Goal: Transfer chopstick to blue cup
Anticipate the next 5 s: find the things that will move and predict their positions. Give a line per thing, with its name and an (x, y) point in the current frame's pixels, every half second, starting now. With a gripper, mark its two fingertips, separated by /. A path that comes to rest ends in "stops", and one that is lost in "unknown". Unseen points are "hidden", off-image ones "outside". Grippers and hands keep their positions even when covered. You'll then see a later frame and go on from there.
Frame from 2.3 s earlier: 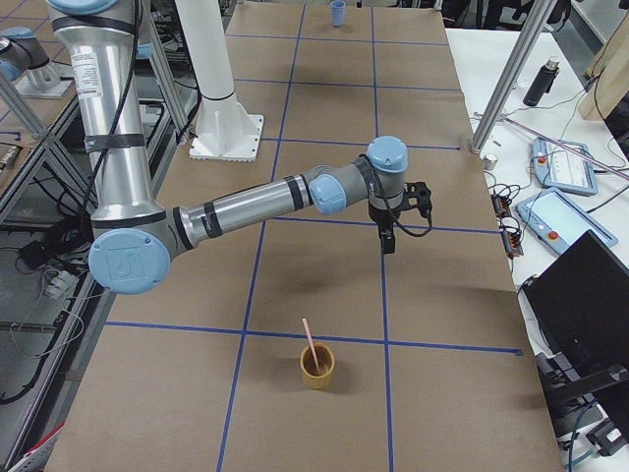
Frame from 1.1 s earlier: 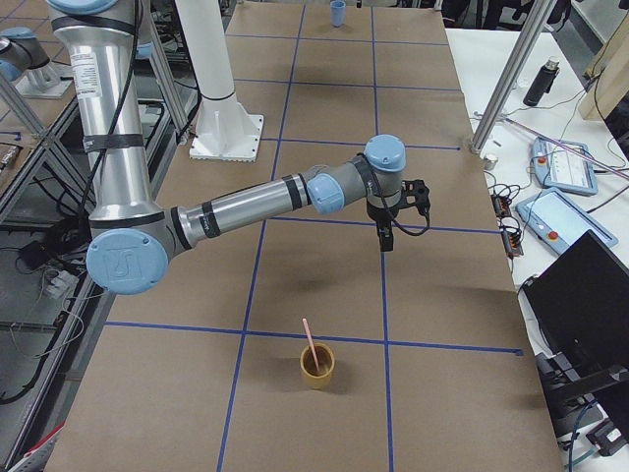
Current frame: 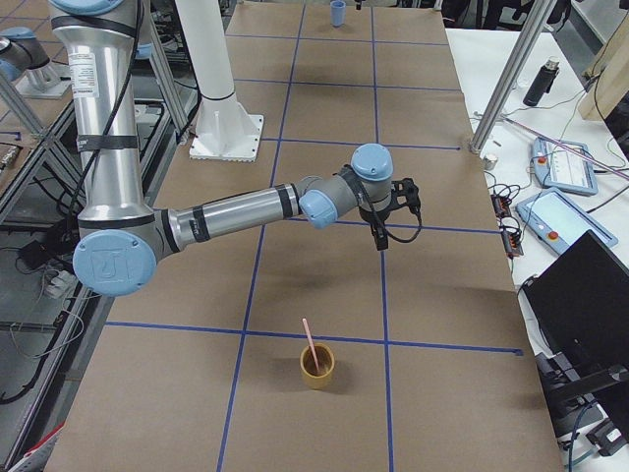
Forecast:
robot's left gripper: (362, 2)/(358, 11) (358, 2)/(352, 10) outside/(344, 3) (345, 0)/(343, 8) (343, 1)/(342, 9) (340, 2)/(339, 9) (336, 2)/(336, 9) (336, 5)/(335, 12) (335, 8)/(335, 15) (339, 13)/(338, 16) (340, 14)/(340, 15)
robot's right gripper: (373, 219)/(380, 246) (372, 217)/(377, 245) (371, 214)/(374, 242) (369, 212)/(371, 240) (368, 209)/(370, 236) (368, 210)/(369, 237) (369, 213)/(371, 240) (371, 216)/(372, 243) (371, 218)/(372, 244) stops

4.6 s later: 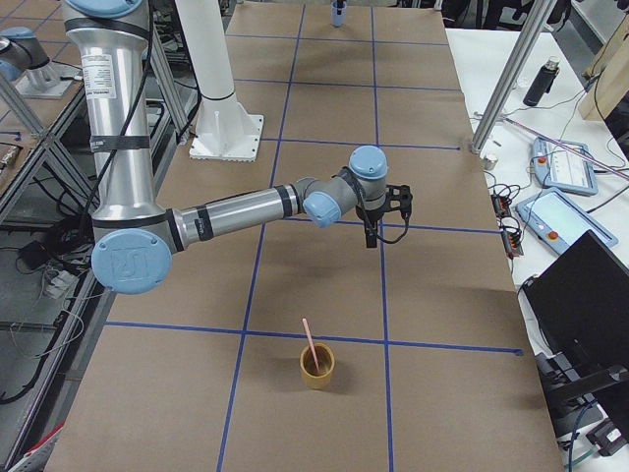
blue cup: (337, 13) (338, 13) (343, 13) (352, 14) (357, 57) (359, 95) (359, 114) (356, 129) (354, 134) stops
robot's left gripper: (339, 13)/(339, 16) (340, 14)/(340, 15) (345, 9)/(345, 9) (354, 7)/(354, 7) (361, 53)/(361, 53) (363, 96)/(363, 97) (359, 122)/(359, 122) (353, 127)/(354, 131) (360, 106)/(364, 117) (364, 88)/(369, 98) (365, 87)/(369, 97)
robot's right gripper: (371, 219)/(372, 246) (370, 222)/(371, 248) (371, 221)/(372, 248) (371, 220)/(373, 246) (375, 221)/(376, 247) (376, 221)/(378, 248) (376, 221)/(377, 248) (375, 223)/(376, 249) (372, 241)/(370, 270) (341, 285)/(336, 319) (308, 312)/(298, 343)

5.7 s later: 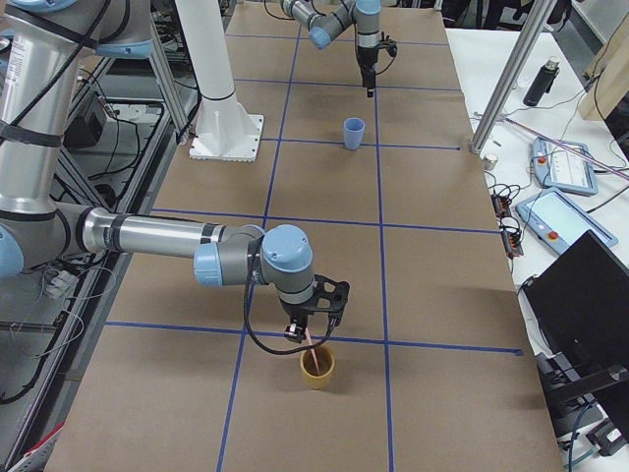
pink chopstick: (313, 351) (323, 344) (329, 330) (334, 315) (345, 285) (370, 213) (379, 157) (376, 112) (366, 99) (359, 104) (355, 114)
yellow-brown cup: (316, 366) (332, 353) (339, 351) (344, 351) stops
robot's left gripper: (365, 88)/(369, 97) (364, 88)/(368, 98) (364, 88)/(368, 98) (364, 89)/(368, 98) (363, 89)/(367, 98) (366, 71)/(369, 79) (368, 53)/(369, 61) stops
robot's right gripper: (310, 313)/(302, 339) (307, 324)/(305, 330) (308, 323)/(307, 327) (315, 310)/(313, 313) (317, 270)/(315, 274) (353, 198)/(352, 201) (376, 130)/(375, 132) (371, 97)/(370, 99) (364, 84)/(363, 86) (354, 84)/(353, 86) (352, 91)/(350, 93)

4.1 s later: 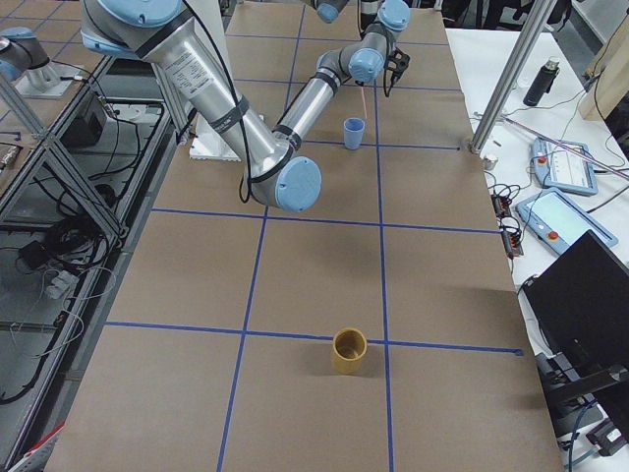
pink chopstick: (363, 97) (358, 107) (355, 116) (354, 125) (354, 131) stops
robot's left gripper: (368, 54)/(368, 62) (368, 54)/(368, 62) (368, 53)/(368, 62) (368, 54)/(368, 62) (368, 54)/(369, 62) (372, 47)/(371, 56) (375, 30)/(372, 39) (373, 16)/(369, 24) stops
robot's right gripper: (361, 84)/(360, 86) (352, 86)/(351, 88) (351, 93)/(349, 95) (352, 94)/(349, 99) (359, 91)/(352, 102) (390, 121)/(381, 140) (394, 188)/(392, 213) (395, 236)/(401, 262) (394, 232)/(404, 258) (388, 223)/(399, 249) (387, 222)/(396, 248)

